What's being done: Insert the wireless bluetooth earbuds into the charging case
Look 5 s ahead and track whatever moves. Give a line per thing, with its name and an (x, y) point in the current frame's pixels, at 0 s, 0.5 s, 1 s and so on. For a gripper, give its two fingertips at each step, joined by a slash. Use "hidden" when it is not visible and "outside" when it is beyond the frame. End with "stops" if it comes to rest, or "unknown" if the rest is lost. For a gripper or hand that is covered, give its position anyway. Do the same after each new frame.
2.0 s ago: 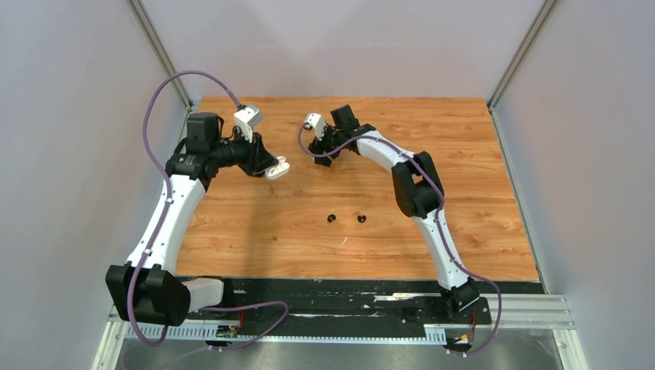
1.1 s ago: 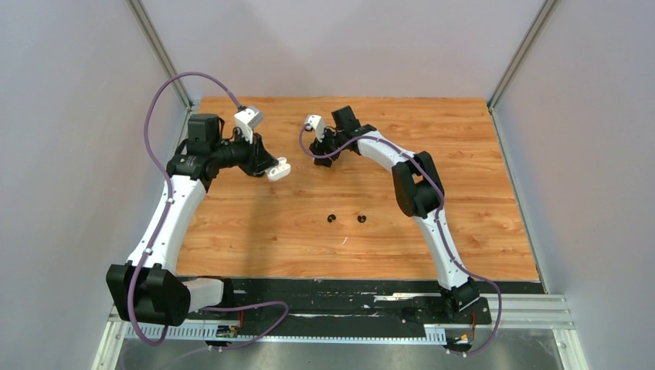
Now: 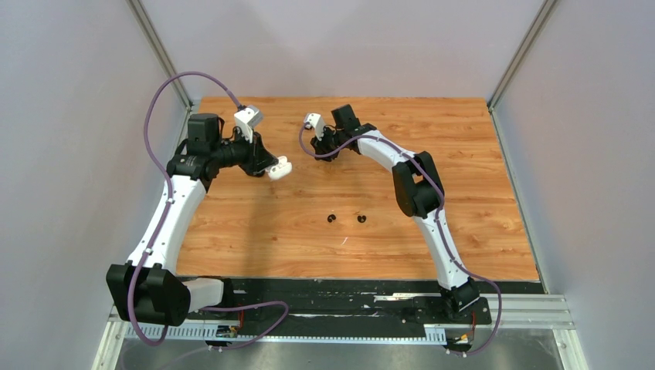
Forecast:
white charging case: (279, 170) (280, 170) (275, 166) (269, 169) (264, 173) stops
robot's left gripper: (276, 159)/(277, 160) (276, 160)/(277, 161) (273, 158)/(274, 159) (264, 162)/(265, 163) (258, 164)/(259, 165) stops
robot's right gripper: (316, 158)/(318, 153) (316, 157)/(318, 154) (320, 146)/(320, 146) (308, 154)/(313, 147) (302, 163)/(311, 155) (301, 160)/(309, 154) (301, 164)/(310, 158) (302, 164)/(311, 158) (306, 161)/(313, 156) (311, 157)/(316, 154) (314, 155)/(315, 154)

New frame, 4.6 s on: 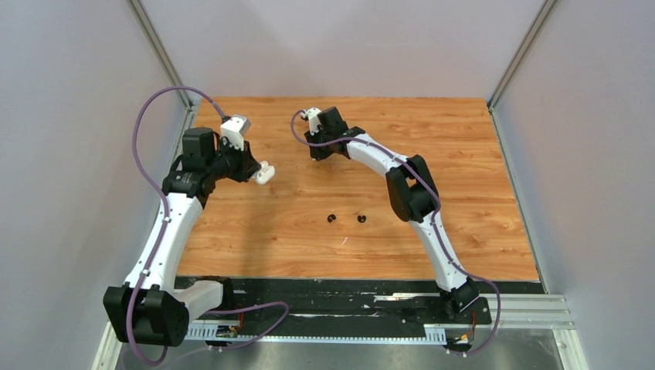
white charging case: (264, 174) (265, 173) (284, 160) (316, 156) (330, 160) (331, 160) (332, 160) (332, 160) (332, 159) (333, 158) (334, 152)
white earbud: (314, 159) (314, 159) (334, 127) (341, 137) (339, 154) hidden hidden hidden hidden hidden hidden
robot's left gripper: (258, 165)/(259, 165) (258, 165)/(260, 165) (275, 154)/(276, 155) (323, 145)/(323, 147) (334, 150)/(334, 152) stops
robot's right gripper: (313, 156)/(316, 154) (314, 155)/(315, 154) (336, 134)/(337, 133) (344, 134)/(345, 133) (339, 158)/(339, 157) (336, 159)/(336, 158) (337, 157)/(337, 156) (337, 157)/(337, 155) (338, 159)/(338, 157) (336, 154)/(335, 143) (358, 142)/(364, 126)

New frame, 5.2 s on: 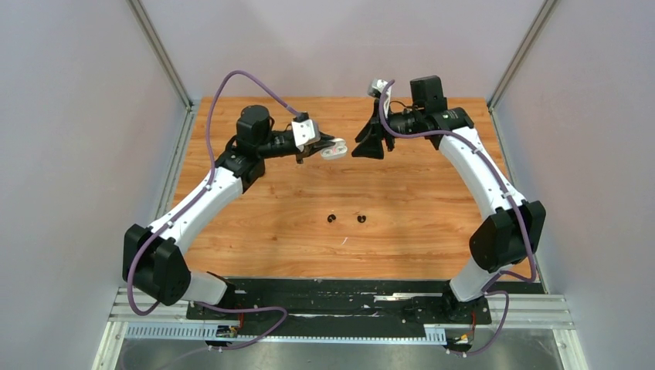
white charging case: (334, 149) (335, 143) (337, 136) (339, 134) (340, 133) (339, 135) (338, 134) (337, 132) (353, 141) (374, 162) (388, 180)
robot's left gripper: (335, 141)/(335, 142) (337, 130)/(337, 132) (337, 127)/(338, 128) (337, 125)/(338, 127) (340, 125)/(340, 126) (335, 117)/(340, 126) (331, 114)/(339, 135) (340, 130)/(345, 155) (325, 117)/(339, 145) (296, 129)/(319, 144) (263, 146)/(288, 150)
robot's right gripper: (353, 153)/(356, 140) (346, 147)/(346, 138) (344, 142)/(343, 139) (344, 141)/(343, 138) (344, 140)/(343, 136) (344, 141)/(344, 138) (345, 140)/(344, 138) (343, 136)/(343, 135) (355, 140)/(356, 140) (380, 173)/(383, 175) (387, 180)/(391, 183)

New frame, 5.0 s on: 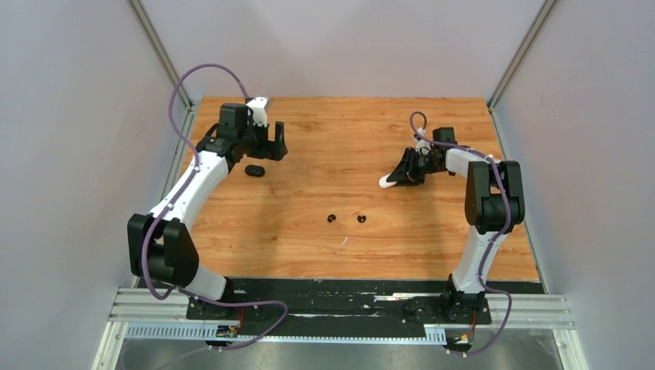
black charging case: (255, 171) (255, 171) (258, 171) (264, 173) (275, 179) (278, 181) (278, 181) (278, 181) (278, 181) (278, 181) hidden
robot's left gripper: (261, 147)/(286, 150) (239, 161)/(263, 159) (242, 165)/(262, 162) (254, 171)/(269, 167) (267, 179)/(282, 174) (265, 146)/(275, 158) (283, 169)/(279, 184) (284, 174)/(279, 187) (280, 174)/(275, 185) (277, 177)/(273, 187) (287, 170)/(285, 180)
robot's right gripper: (387, 180)/(391, 183) (397, 171)/(411, 179) (415, 162)/(431, 171) (413, 166)/(429, 175) (412, 165)/(426, 173) (410, 162)/(424, 170) (409, 158)/(422, 165) (408, 159)/(422, 166) (407, 158)/(420, 164) (405, 158)/(418, 164) (396, 153)/(407, 158)

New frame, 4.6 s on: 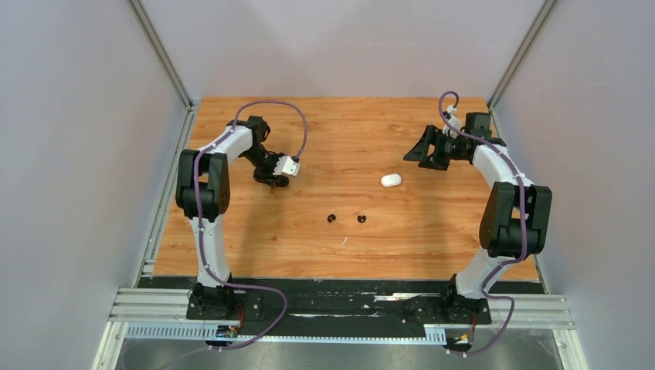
black charging case: (278, 181) hidden hidden hidden hidden (348, 135) (342, 115) (336, 98) (334, 96) stops
robot's left gripper: (278, 177)/(274, 187) (301, 157)/(299, 169) (335, 134)/(336, 147) (336, 134)/(336, 147) (337, 134)/(338, 147) (336, 126)/(339, 146) (313, 92)/(319, 102) (329, 103)/(329, 111) (329, 95)/(329, 101) stops
robot's right gripper: (404, 158)/(418, 164) (387, 147)/(397, 152) (353, 135)/(361, 138) (346, 139)/(351, 141) (343, 141)/(346, 142) (346, 139)/(347, 139) (365, 110)/(365, 107) (344, 103)/(345, 99) (339, 104)/(339, 100) stops

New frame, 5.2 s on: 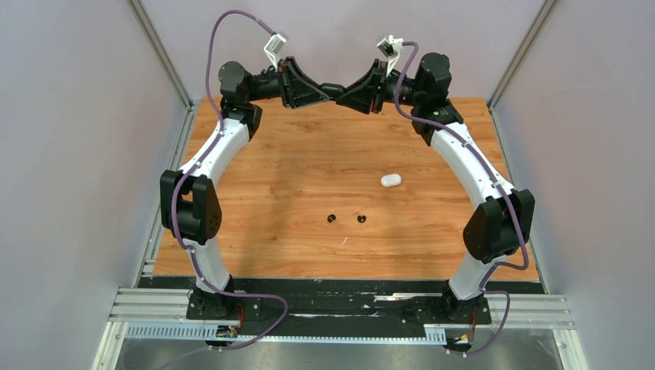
black charging case: (332, 91) (332, 96) (332, 118) (330, 127) (330, 131) stops
robot's left gripper: (330, 93)/(330, 96) (330, 94)/(330, 97) (329, 120)/(329, 124) (326, 128)/(327, 132) (327, 132)/(328, 136) (326, 130)/(327, 134) (328, 135)/(328, 140) stops
robot's right gripper: (337, 99)/(338, 95) (336, 103)/(340, 92) (339, 113)/(343, 99) (338, 127)/(340, 115) (334, 132)/(336, 121) (333, 126)/(336, 117) (336, 114)/(341, 104) (336, 136)/(338, 121) (335, 139)/(337, 127) (335, 134)/(338, 125) (339, 127)/(343, 120)

